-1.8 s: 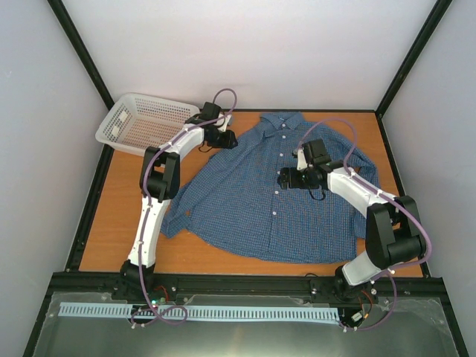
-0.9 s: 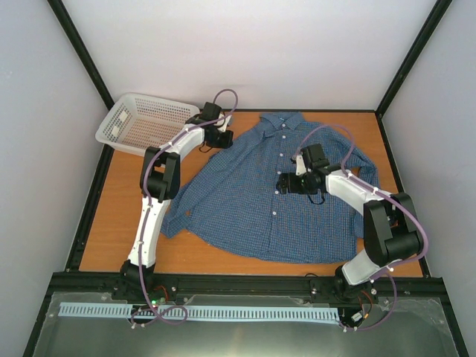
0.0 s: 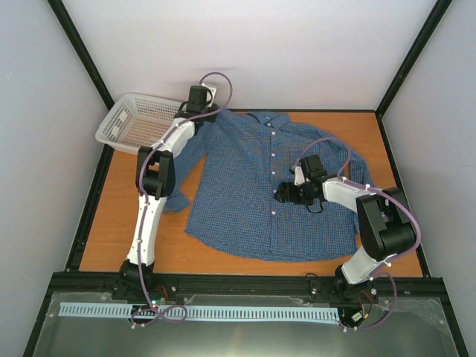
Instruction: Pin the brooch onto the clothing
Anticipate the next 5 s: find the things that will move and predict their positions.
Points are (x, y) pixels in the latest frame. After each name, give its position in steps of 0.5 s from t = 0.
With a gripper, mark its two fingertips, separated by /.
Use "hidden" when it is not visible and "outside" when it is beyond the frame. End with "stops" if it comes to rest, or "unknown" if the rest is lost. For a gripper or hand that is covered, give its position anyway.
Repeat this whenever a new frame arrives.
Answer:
blue checked shirt: (269, 187) (269, 187) (269, 187) (264, 190) (257, 196) stops
robot's left gripper: (207, 106)/(209, 107) (203, 106)/(216, 110) (234, 164)/(248, 167) (214, 216)/(232, 211) (190, 227)/(209, 214) (209, 196)/(224, 187) (224, 154)/(238, 155) (225, 160)/(239, 163) (225, 160)/(238, 164) (226, 162)/(239, 166) (227, 164)/(239, 167)
robot's right gripper: (275, 197)/(293, 199) (274, 192)/(292, 194) (278, 194)/(299, 195) (283, 189)/(308, 189) (287, 188)/(312, 188) (284, 208)/(307, 212) (335, 177)/(359, 190) (340, 190)/(357, 198) (339, 194)/(356, 201) (343, 199)/(348, 201) (334, 203)/(334, 203)

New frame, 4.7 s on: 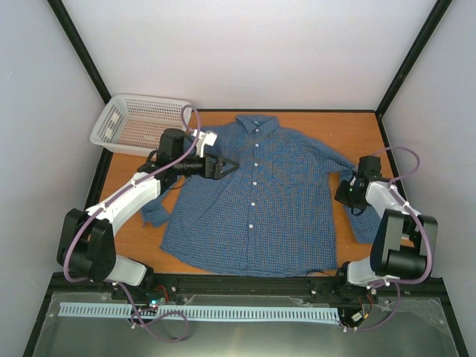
blue checked shirt: (257, 196) (257, 196) (257, 196) (257, 196) (259, 196) (262, 196) (263, 193) stops
robot's left gripper: (227, 163)/(239, 166) (227, 164)/(239, 167) (224, 165)/(238, 168) (220, 177)/(237, 179) (220, 179)/(237, 181) (212, 190)/(231, 189) (211, 192)/(229, 190) (222, 152)/(240, 151) (214, 148)/(232, 144) (199, 155)/(218, 150) (236, 113)/(249, 114)
robot's right gripper: (342, 199)/(342, 199) (330, 197)/(342, 205) (333, 137)/(349, 144) (307, 143)/(320, 146) (312, 147)/(316, 147) (325, 137)/(325, 137) (325, 129)/(333, 128) (302, 133)/(320, 136) (282, 153)/(299, 158) (293, 155)/(308, 161) (279, 161)/(295, 166)

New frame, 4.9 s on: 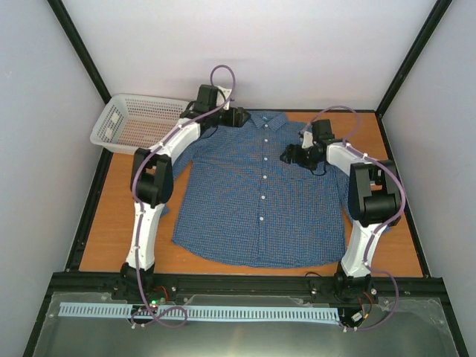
small black hinged case: (388, 214) (388, 214) (388, 214) hidden hidden hidden (388, 214) (387, 211) (386, 210) (386, 210) (385, 200)
robot's left gripper: (233, 115)/(248, 116) (232, 132)/(246, 133) (223, 127)/(238, 128) (222, 123)/(239, 124) (231, 141)/(249, 142) (234, 144)/(250, 148) (235, 147)/(250, 152) stops
robot's right gripper: (281, 158)/(297, 163) (277, 169)/(293, 173) (254, 192)/(271, 193) (256, 187)/(275, 189) (293, 170)/(317, 176) (379, 185)/(400, 206) (393, 196)/(412, 219) (391, 197)/(406, 220) (389, 199)/(402, 220) (390, 201)/(400, 218) (388, 192)/(398, 208)

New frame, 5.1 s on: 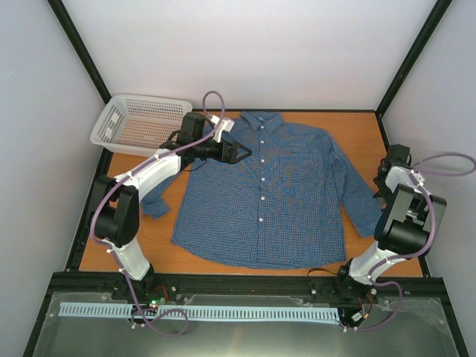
small black hinged case: (385, 197) (375, 173) (370, 157) stops
round white brooch: hidden (370, 178) (366, 160) (365, 159) hidden hidden hidden hidden hidden hidden hidden
robot's right gripper: (387, 187)/(398, 202) (377, 162)/(390, 175) (365, 143)/(383, 154) (358, 142)/(379, 150) (351, 155)/(364, 161) (355, 156)/(368, 161) (355, 157)/(368, 162) (357, 157)/(367, 162) (358, 158)/(366, 161) (363, 158)/(366, 159) (367, 158)/(367, 158)

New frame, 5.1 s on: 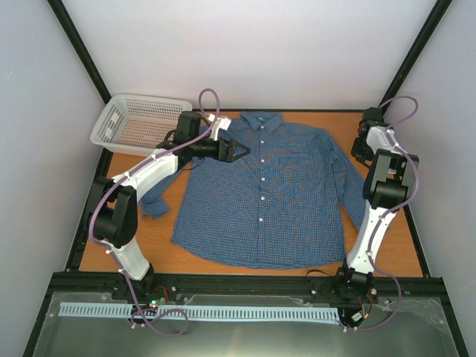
round white brooch: hidden hidden (264, 173) (261, 178) (257, 181) (256, 182) (251, 172) (245, 149) (244, 146) (243, 147) (240, 144)
robot's left gripper: (236, 147)/(249, 151) (236, 148)/(249, 151) (238, 151)/(243, 157) (252, 174)/(250, 180) (255, 177)/(254, 181) (255, 180)/(255, 182) (254, 173)/(254, 174) (242, 146)/(242, 146) stops
robot's right gripper: (367, 158)/(367, 158) (342, 151)/(342, 151) (267, 176)/(267, 176) (263, 182)/(263, 182) (260, 185)/(260, 185) (258, 187)/(258, 187) (257, 183)/(259, 177) (246, 163)/(250, 157) (243, 152)/(245, 149) stops

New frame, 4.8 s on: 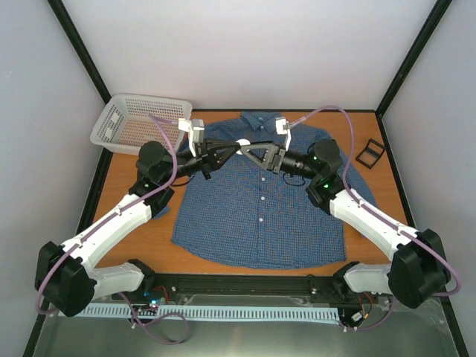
round white brooch: (242, 147) (236, 140) (231, 138) (240, 153) (241, 158) (240, 157) (243, 164) (242, 169) stops
robot's left gripper: (241, 146)/(241, 146) (233, 140)/(234, 140) (229, 137)/(229, 138) (236, 152)/(236, 152) (238, 156)/(238, 156) (238, 156)/(238, 157) (226, 151)/(232, 168) (235, 167)/(236, 175) (239, 171)/(240, 176) (239, 172)/(239, 175) (231, 163)/(231, 164)
robot's right gripper: (241, 148)/(242, 146) (257, 164)/(265, 154) (244, 145)/(254, 138) (244, 158)/(245, 151) (245, 160)/(245, 155) (243, 158)/(243, 158) (248, 164)/(248, 164) (248, 171)/(248, 171) (246, 172)/(246, 172) (246, 173)/(246, 173) (245, 169)/(245, 159)

